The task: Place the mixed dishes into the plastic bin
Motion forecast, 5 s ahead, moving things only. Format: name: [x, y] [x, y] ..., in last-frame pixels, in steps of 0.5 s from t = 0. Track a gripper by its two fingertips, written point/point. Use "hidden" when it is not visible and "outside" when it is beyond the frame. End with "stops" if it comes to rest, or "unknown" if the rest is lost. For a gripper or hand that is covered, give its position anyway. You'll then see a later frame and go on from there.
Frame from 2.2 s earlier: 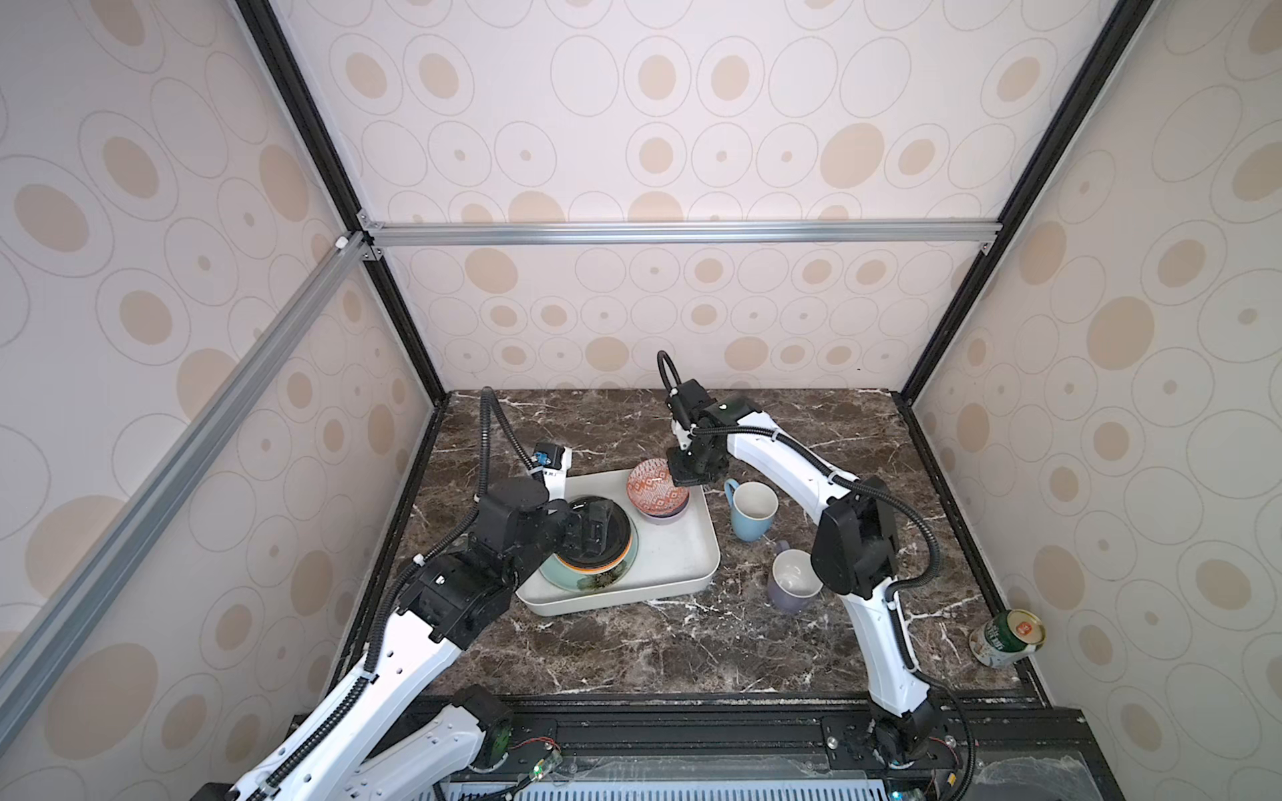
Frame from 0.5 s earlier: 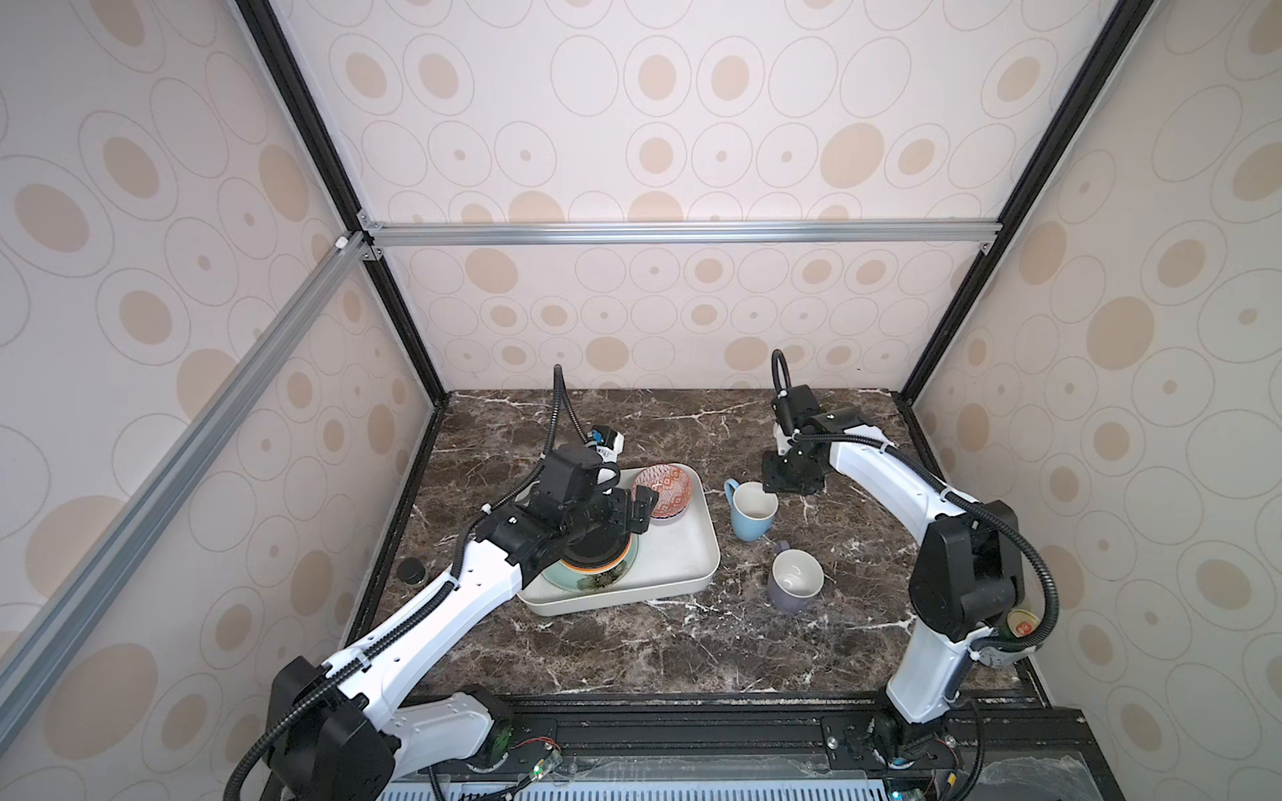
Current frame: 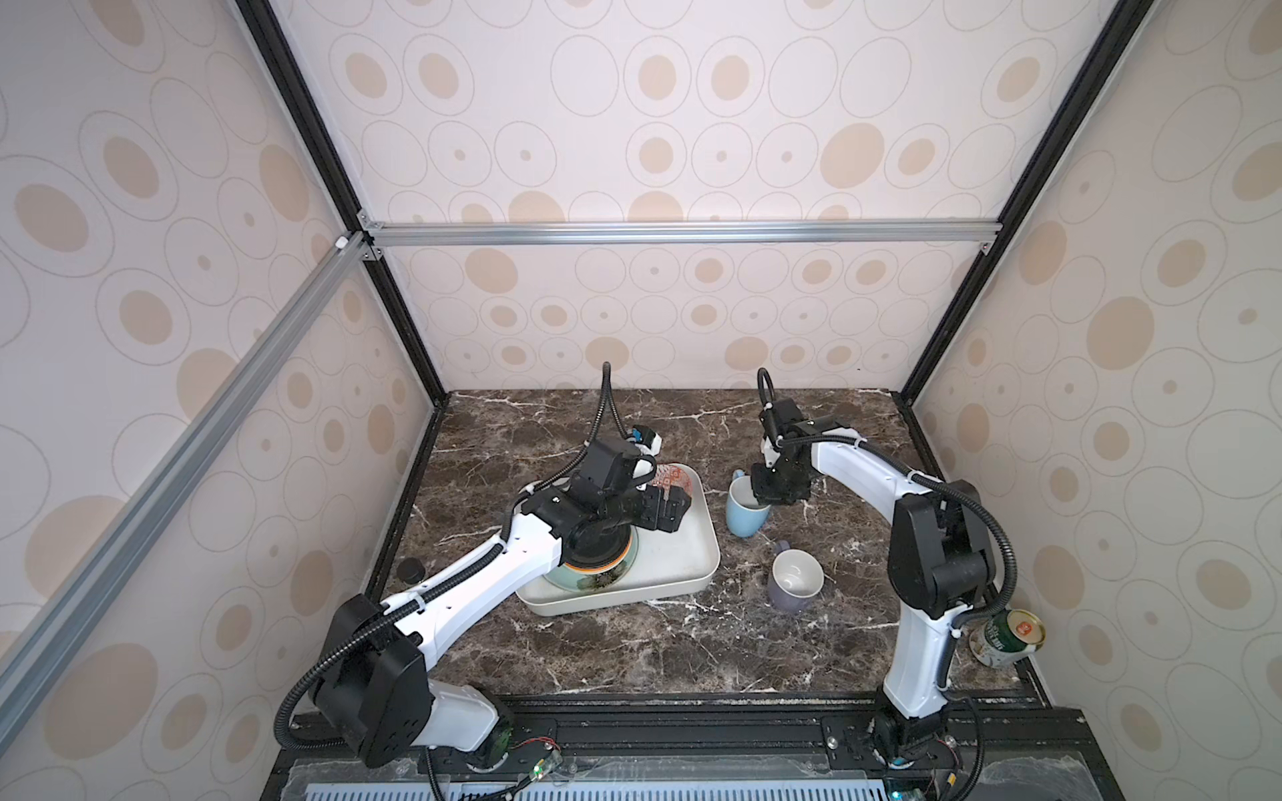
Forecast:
light blue mug: [747, 507] [749, 501] [721, 488] [704, 501] [698, 521] [695, 530] stops
robot's left gripper: [642, 490]/[689, 502] [629, 483]/[678, 496] [577, 480]/[631, 489] [547, 492]/[602, 499] [545, 493]/[600, 500] [547, 495]/[601, 502] [547, 497]/[601, 504] [546, 497]/[601, 504] [591, 499]/[640, 508] [659, 507]/[707, 526] [659, 498]/[708, 518]
robot's right gripper: [759, 498]/[766, 499] [764, 499]/[767, 499] [741, 473]/[744, 472] [718, 499]/[721, 499] [711, 516]/[714, 515] [709, 525]/[712, 524] [705, 529]/[716, 526] [714, 511]/[737, 504] [785, 533]/[811, 529] [809, 581]/[836, 580] [804, 578]/[816, 578]

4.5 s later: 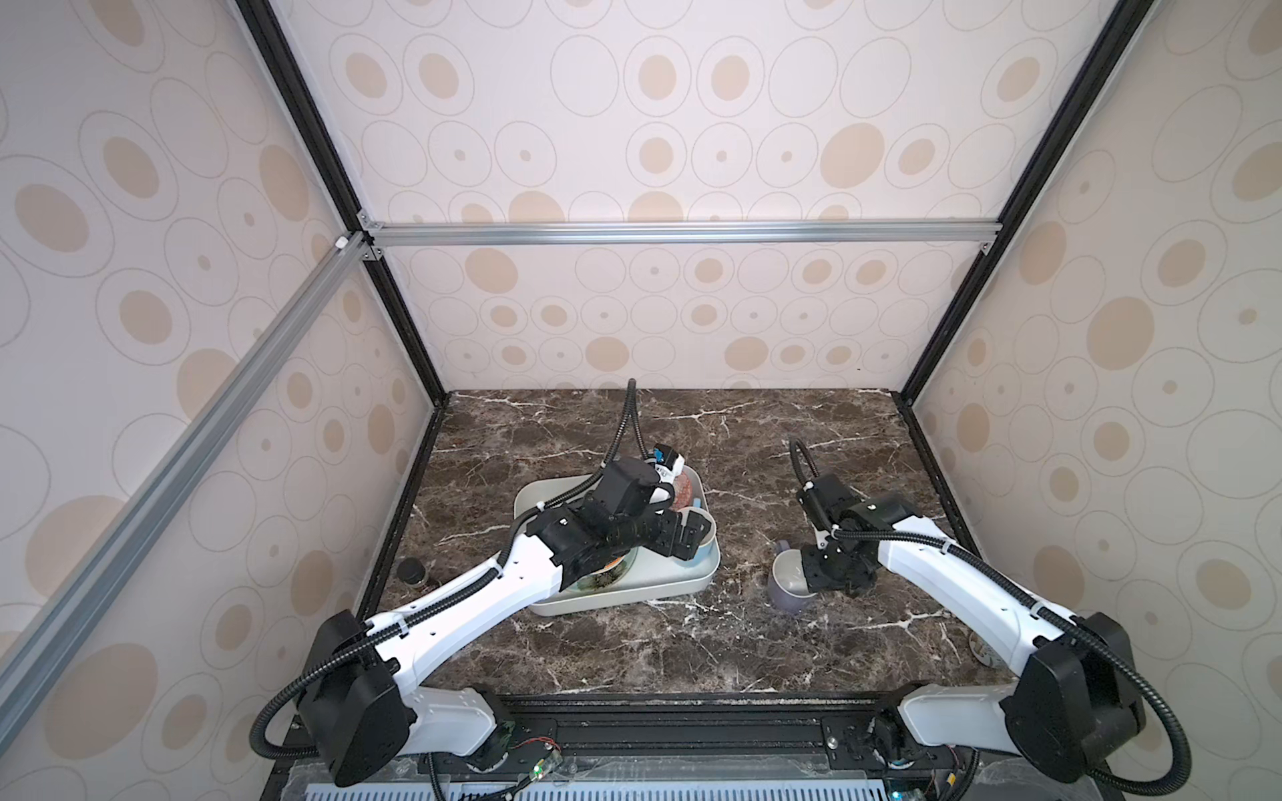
lavender mug: [793, 581] [793, 581] [794, 571] [788, 523] [719, 508] [667, 527] [655, 547] [655, 557] stops
robot's left gripper: [659, 507]/[707, 526] [659, 498]/[708, 518] [640, 488]/[692, 508] [582, 475]/[637, 488] [536, 486]/[595, 495] [519, 492]/[579, 501] stops
robot's right gripper: [809, 581]/[836, 580] [804, 578]/[816, 578] [812, 570]/[815, 570] [815, 518]/[818, 518] [740, 493]/[743, 492] [682, 516]/[685, 515] [668, 533]/[670, 531] [668, 544]/[670, 543] [668, 551]/[671, 550] [666, 559]/[675, 553] [660, 564]/[676, 553]

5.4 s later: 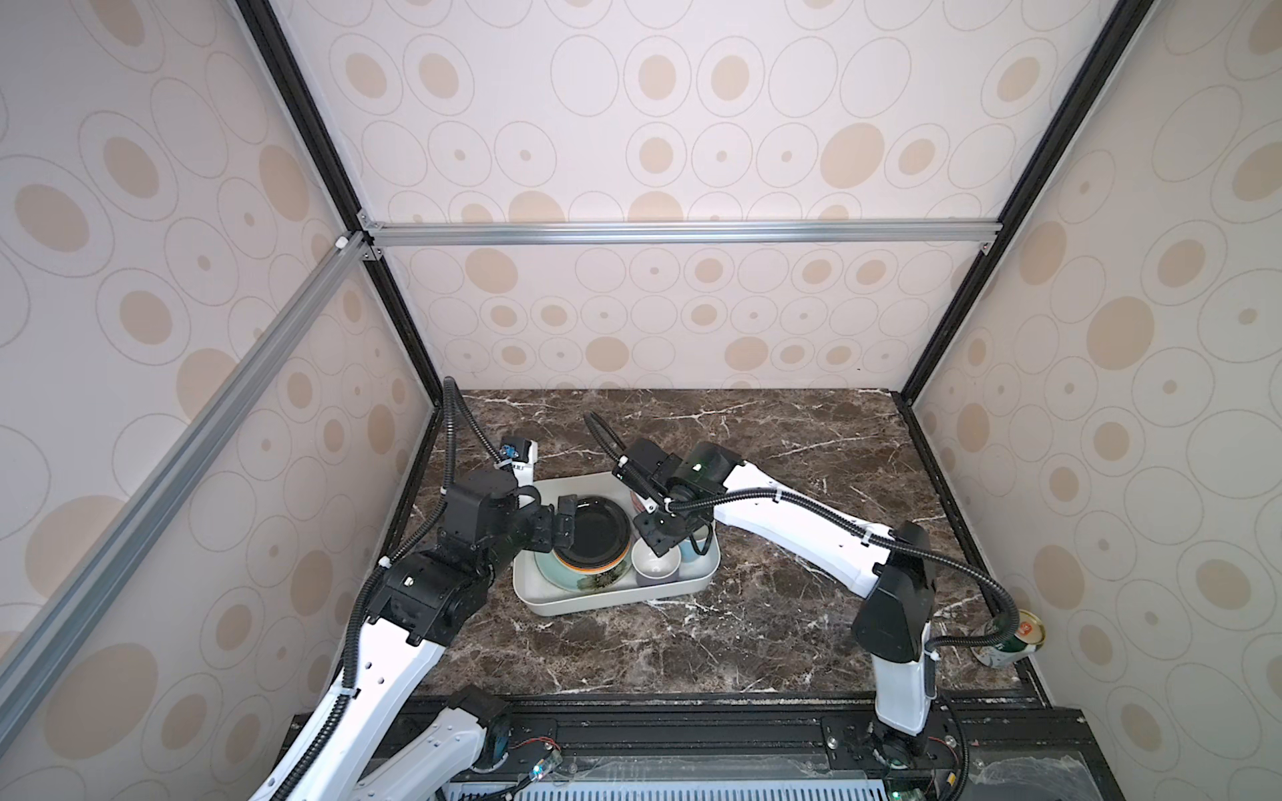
red patterned bowl: [661, 491] [661, 491] [661, 491] [661, 491] [673, 495] [697, 501] stops
light blue mug: [691, 531] [691, 531] [691, 531] [691, 531] [699, 535] [721, 547] stops
lavender mug: [655, 559] [655, 559] [655, 559] [655, 559] [659, 561] [679, 569] stops
white plastic bin: [615, 539] [615, 539] [615, 539] [615, 539] [623, 537] [643, 539] stops
black plate with orange rim: [591, 533] [591, 533] [591, 533] [591, 533] [597, 529] [621, 531] stops
mint green plate: [585, 547] [585, 547] [585, 547] [585, 547] [591, 543] [613, 543] stops
robot's left gripper: [512, 490]/[572, 498] [491, 519]/[545, 511] [499, 528]/[534, 517] [515, 525]/[535, 518] [536, 508]/[554, 502] [562, 503]/[575, 498] [547, 498]/[590, 485] [500, 457]/[553, 451] [474, 486]/[526, 481] [477, 496]/[527, 492] [481, 510]/[531, 507]
robot's right gripper: [647, 540]/[669, 526] [711, 525]/[749, 508] [724, 531]/[761, 520] [728, 530]/[763, 522] [732, 529]/[767, 523] [741, 528]/[777, 523] [749, 518]/[794, 512] [776, 485]/[827, 483] [810, 484]/[862, 483] [812, 486]/[861, 485] [810, 504]/[858, 501]

